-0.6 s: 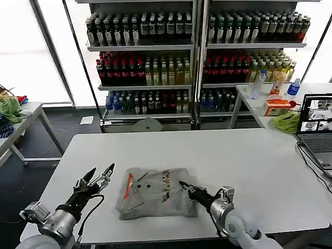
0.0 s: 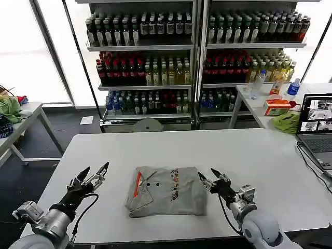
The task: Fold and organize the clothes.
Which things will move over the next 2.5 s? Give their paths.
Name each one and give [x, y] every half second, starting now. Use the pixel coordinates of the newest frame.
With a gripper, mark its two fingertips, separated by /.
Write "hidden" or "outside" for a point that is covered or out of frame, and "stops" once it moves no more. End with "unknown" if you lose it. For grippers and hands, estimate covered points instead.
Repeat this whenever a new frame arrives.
robot's left gripper: [93, 167]/[108, 163] [89, 169]/[104, 165] [86, 169]/[102, 164] [84, 168]/[100, 164] [64, 170]/[84, 168] [59, 181]/[82, 181]
robot's right gripper: [196, 175]/[211, 171] [177, 168]/[193, 161] [167, 179]/[182, 172] [174, 160]/[192, 154] [218, 160]/[238, 156] [223, 177]/[243, 173]

